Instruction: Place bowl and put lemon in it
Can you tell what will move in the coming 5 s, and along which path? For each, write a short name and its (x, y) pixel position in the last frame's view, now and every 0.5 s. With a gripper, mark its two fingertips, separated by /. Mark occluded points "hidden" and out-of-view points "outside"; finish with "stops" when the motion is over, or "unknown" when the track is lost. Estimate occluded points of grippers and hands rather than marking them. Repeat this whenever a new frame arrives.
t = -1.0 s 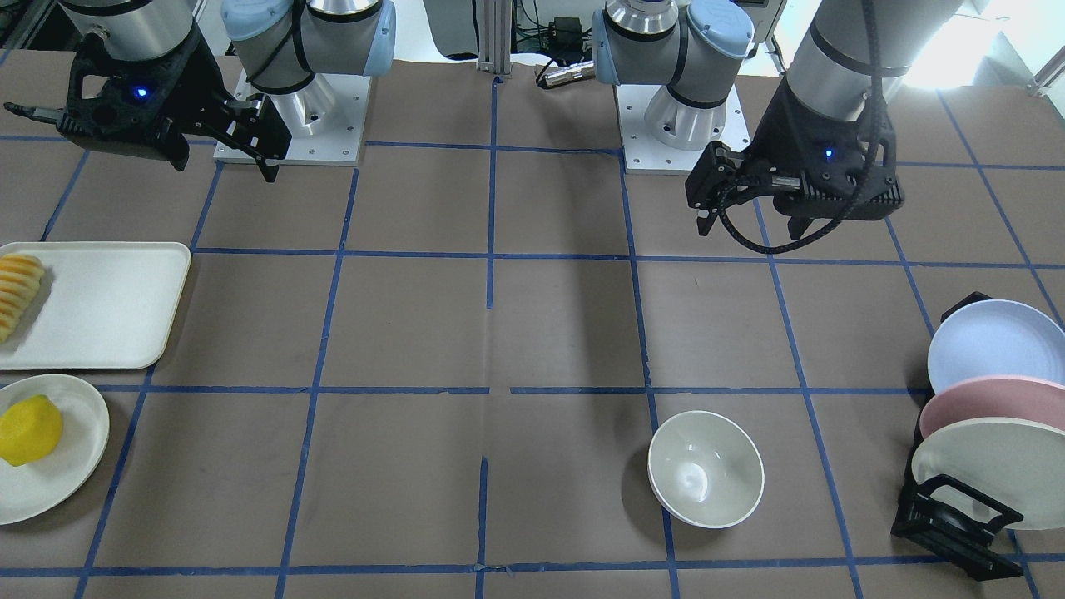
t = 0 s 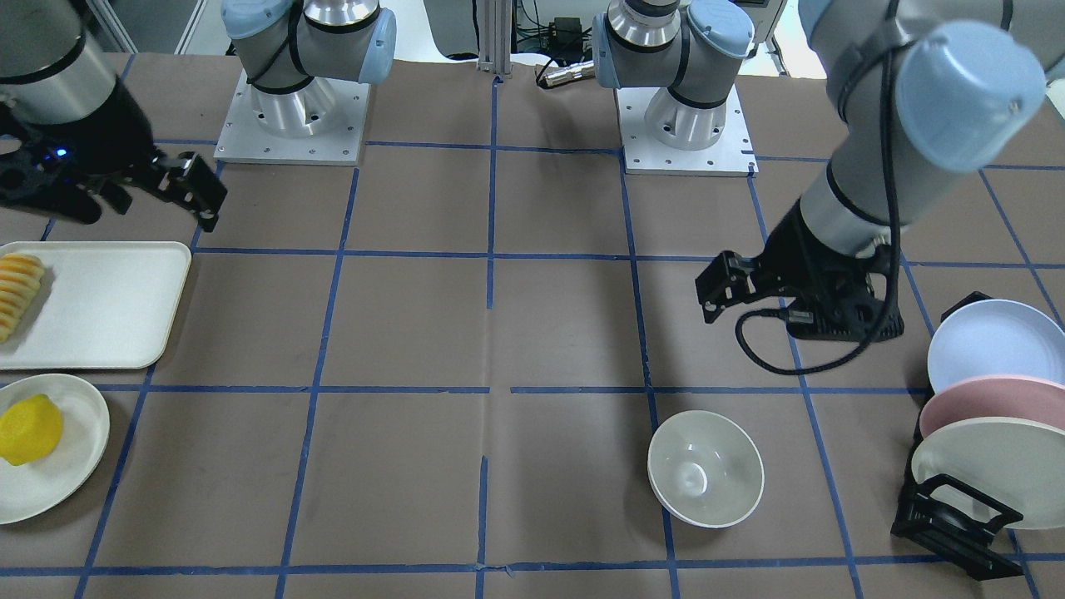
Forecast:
white bowl: (706, 469) (706, 469) (706, 469) (706, 469) (663, 440) (618, 410) (570, 395) (520, 384) (487, 379) stops
yellow lemon: (28, 429) (28, 429) (28, 429) (28, 429) (23, 418) (16, 406) (93, 391) (195, 377) (305, 365) (388, 369) (455, 376)
robot's left gripper: (785, 316)/(710, 314) (802, 435)/(738, 431) (783, 475)/(723, 471) (759, 472)/(723, 469) (738, 469)/(738, 469) (699, 427)/(699, 427) (550, 370)/(550, 370) (525, 375)/(525, 375) (544, 389)/(539, 389) (608, 388)/(548, 391) (709, 329)/(635, 325)
robot's right gripper: (212, 229)/(131, 214) (74, 366)/outside (30, 424)/outside (50, 444)/outside (66, 444)/outside (50, 432)/(1, 436) (94, 402)/(43, 399) (222, 395)/(174, 385) (339, 388)/(293, 377) (436, 387)/(392, 377) (499, 388)/(457, 380)

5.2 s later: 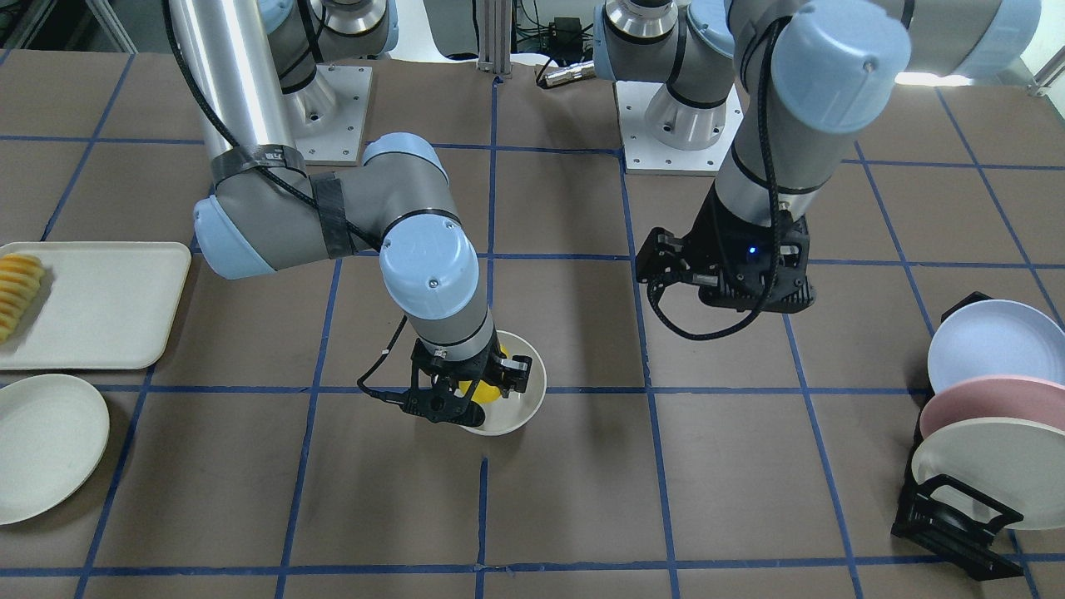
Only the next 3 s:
robot's left gripper: (739, 297)/(661, 290) (771, 252)/(689, 244) (784, 234)/(701, 227) stops
robot's right gripper: (507, 387)/(466, 379) (522, 385)/(482, 379) (513, 394)/(471, 390) (513, 392)/(451, 386) (438, 344)/(366, 334) (309, 254)/(230, 242) (282, 212)/(201, 201)

